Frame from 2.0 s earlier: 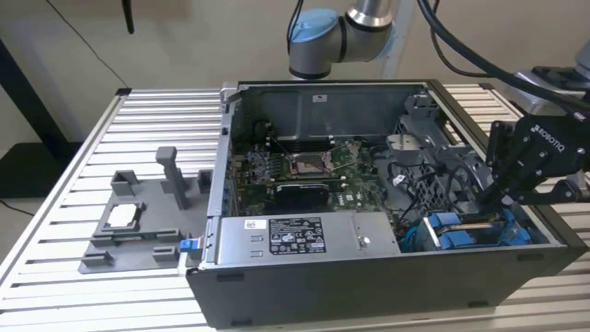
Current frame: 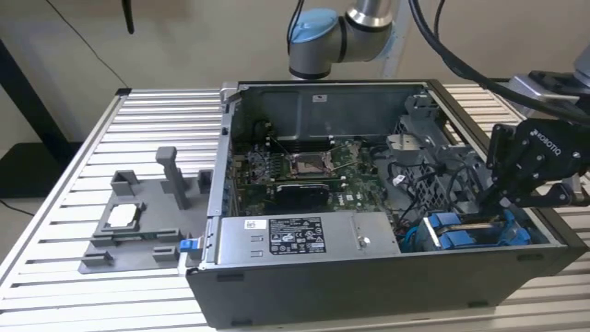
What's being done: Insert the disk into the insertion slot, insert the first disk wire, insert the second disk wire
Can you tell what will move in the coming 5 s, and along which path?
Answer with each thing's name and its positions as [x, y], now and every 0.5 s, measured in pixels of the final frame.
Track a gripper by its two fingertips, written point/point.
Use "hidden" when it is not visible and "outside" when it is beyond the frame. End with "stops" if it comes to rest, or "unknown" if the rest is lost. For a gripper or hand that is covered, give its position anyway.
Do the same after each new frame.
gripper: [484, 206]/[488, 211] [483, 208]/[486, 213] [482, 208]/[486, 213] [482, 208]/[485, 214] [480, 204]/[489, 217] [485, 196]/[495, 210] [490, 191]/[500, 204] [494, 190]/[504, 203] [497, 187]/[507, 201] [503, 180]/[514, 194] [505, 177]/[517, 190]

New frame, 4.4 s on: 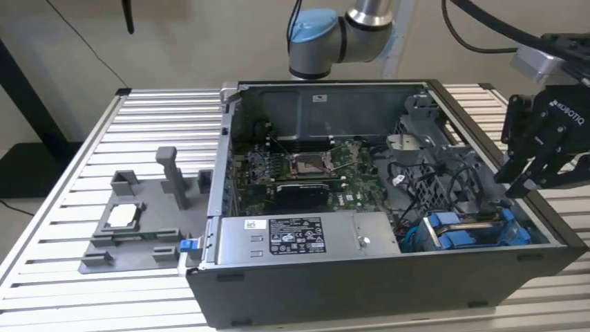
gripper: [502, 182]/[512, 195] [505, 177]/[517, 190] [505, 176]/[517, 190] [502, 172]/[513, 186] [496, 165]/[506, 178] [490, 159]/[499, 171] [484, 155]/[493, 167] [473, 155]/[482, 167] [462, 156]/[470, 168] [451, 156]/[459, 168] [441, 156]/[449, 168]

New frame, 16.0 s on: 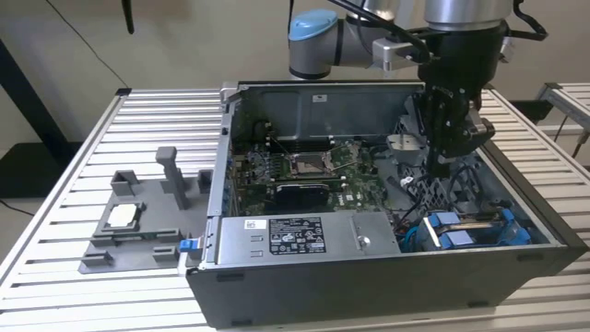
black disk cable with white tag: [416, 179] [417, 180] [418, 181] [422, 182] [426, 184] [431, 186] [431, 186] [432, 187] stops
gripper: [434, 172]/[436, 175] [436, 175]/[438, 177] [437, 178]/[439, 181] [439, 183]/[441, 186] [446, 189]/[449, 192] [456, 189]/[458, 192] [457, 185]/[459, 188] [457, 189]/[460, 193] [463, 196]/[465, 200] [466, 202]/[469, 206] [470, 205]/[472, 209]

